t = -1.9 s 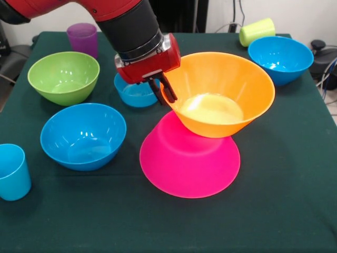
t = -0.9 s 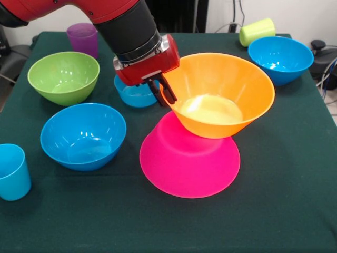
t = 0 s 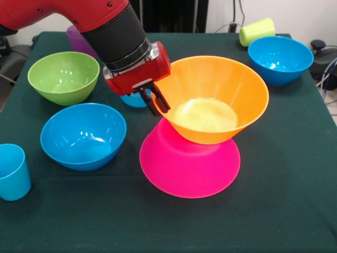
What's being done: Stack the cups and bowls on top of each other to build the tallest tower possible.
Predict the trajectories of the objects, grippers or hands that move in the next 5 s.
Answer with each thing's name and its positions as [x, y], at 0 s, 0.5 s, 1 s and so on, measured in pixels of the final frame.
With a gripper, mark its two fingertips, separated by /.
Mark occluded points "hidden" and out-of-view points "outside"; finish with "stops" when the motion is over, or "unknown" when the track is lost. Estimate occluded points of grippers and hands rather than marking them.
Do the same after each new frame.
large orange bowl: [210, 100] [211, 100] [211, 100] [211, 100] [211, 100] [210, 100] [203, 100] stops
gripper: [165, 111]/[165, 111] [165, 111]/[165, 111] [165, 111]/[164, 111] [175, 107]/[155, 116] [174, 108]/[155, 116] [159, 105]/[140, 113] [148, 92]/[129, 100] [147, 86]/[129, 94] [152, 83]/[134, 92] [154, 80]/[136, 89] [156, 60]/[137, 70]

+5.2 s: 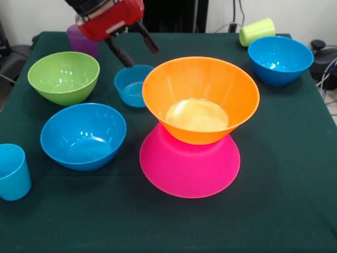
gripper: [155, 53]/[136, 64] [137, 2]/[117, 13] outside outside [152, 18]/[131, 21] [139, 29]/[119, 31] [128, 34]/[107, 35] [114, 50]/[93, 50] [98, 65]/[78, 64] [83, 70]/[63, 68] [58, 72]/[38, 69]

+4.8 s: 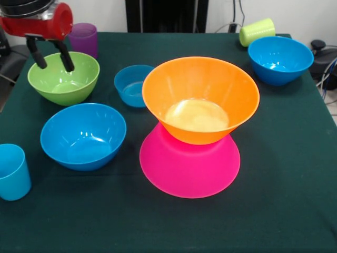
gripper: [75, 70]/[55, 67] [50, 78]/[30, 74] [53, 102]/[34, 98] [67, 120]/[48, 117] [62, 132]/[42, 128] [44, 131]/[22, 126] [27, 128]/[5, 122] [17, 120]/outside [13, 116]/outside [16, 97]/outside [12, 64]/outside

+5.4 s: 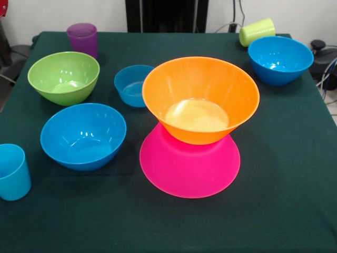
gripper: [2, 64]/outside outside [15, 100]/outside [41, 108]/[17, 104] [54, 112]/[31, 109] [53, 115]/[29, 111] [39, 138]/[14, 134] [48, 157]/[22, 151] [48, 156]/[23, 151] [45, 151]/[20, 146] [37, 144]/[11, 139]

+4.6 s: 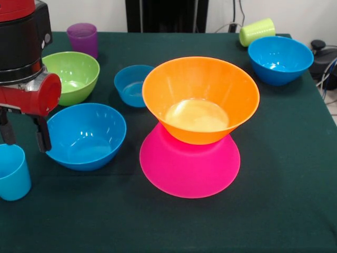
gripper: [44, 150]/[19, 145] [36, 144]/[10, 138] [31, 146]/[4, 140] [36, 144]/[9, 138] [33, 144]/[6, 138] [19, 149]/outside [22, 151]/outside [33, 153]/[11, 148] [46, 156]/[25, 151] [52, 158]/[31, 154] [55, 158]/[34, 154]

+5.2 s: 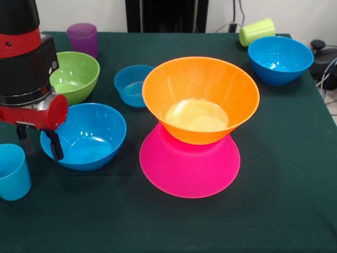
gripper: [57, 158]/[36, 154] [59, 159]/[38, 155] [57, 157]/[35, 153] [50, 152]/[26, 148] [48, 150]/[23, 146] [46, 151]/[22, 147] [40, 152]/[18, 148] [43, 152]/[21, 147] [43, 151]/[21, 147] [43, 151]/[21, 148] [41, 151]/[18, 147]

